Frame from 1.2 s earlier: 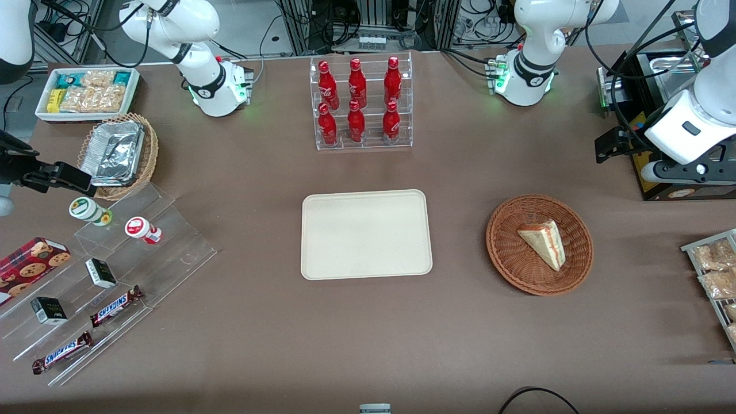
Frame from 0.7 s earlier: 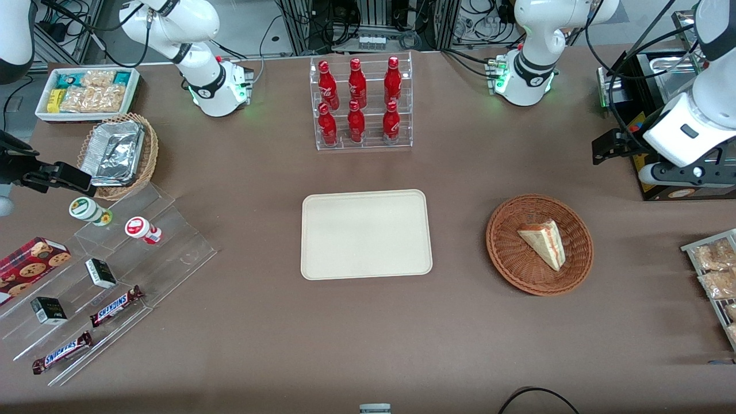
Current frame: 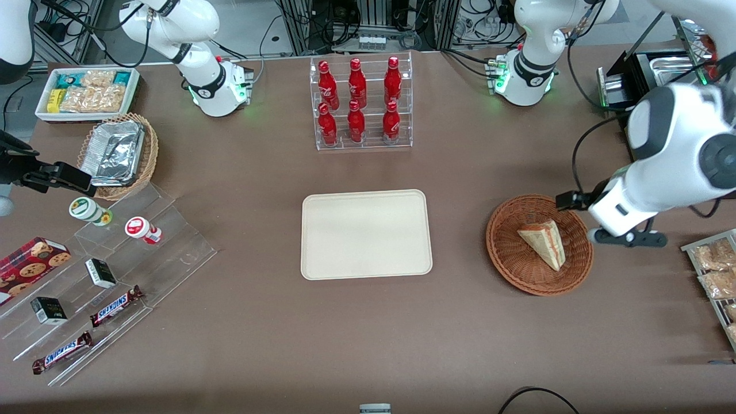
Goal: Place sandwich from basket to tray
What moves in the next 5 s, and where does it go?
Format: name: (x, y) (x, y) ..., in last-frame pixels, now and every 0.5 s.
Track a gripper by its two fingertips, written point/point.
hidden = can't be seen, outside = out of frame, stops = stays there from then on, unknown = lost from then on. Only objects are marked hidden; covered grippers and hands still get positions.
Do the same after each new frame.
triangular sandwich: (545, 243) (545, 243) (545, 243) (545, 243) (545, 243) (545, 243) (545, 243) (546, 240) (511, 237) (453, 234) (395, 233)
gripper: (561, 208)/(600, 210) (544, 228)/(579, 230) (545, 236)/(578, 229) (544, 242)/(568, 223) (541, 242)/(562, 222) (535, 246)/(555, 227) (538, 242)/(548, 231) (543, 235)/(548, 230) (526, 229)/(532, 226) (454, 216)/(460, 216) (387, 219)/(393, 219)

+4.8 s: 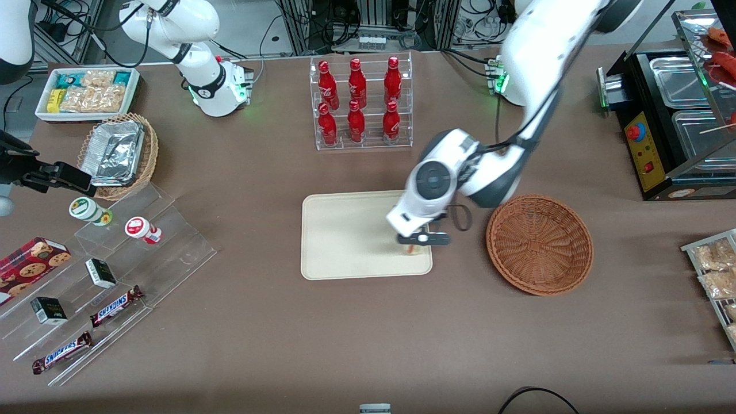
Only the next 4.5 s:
triangular sandwich: (411, 232) (379, 233) (372, 235) stops
gripper: (416, 218)/(422, 218) (373, 221)/(379, 220) (370, 224)/(376, 224) (369, 227)/(376, 225) (360, 228)/(387, 223) (366, 230)/(400, 227) (433, 239)/(471, 238) (506, 217)/(546, 222) (558, 188)/(601, 195) (600, 165)/(645, 168)

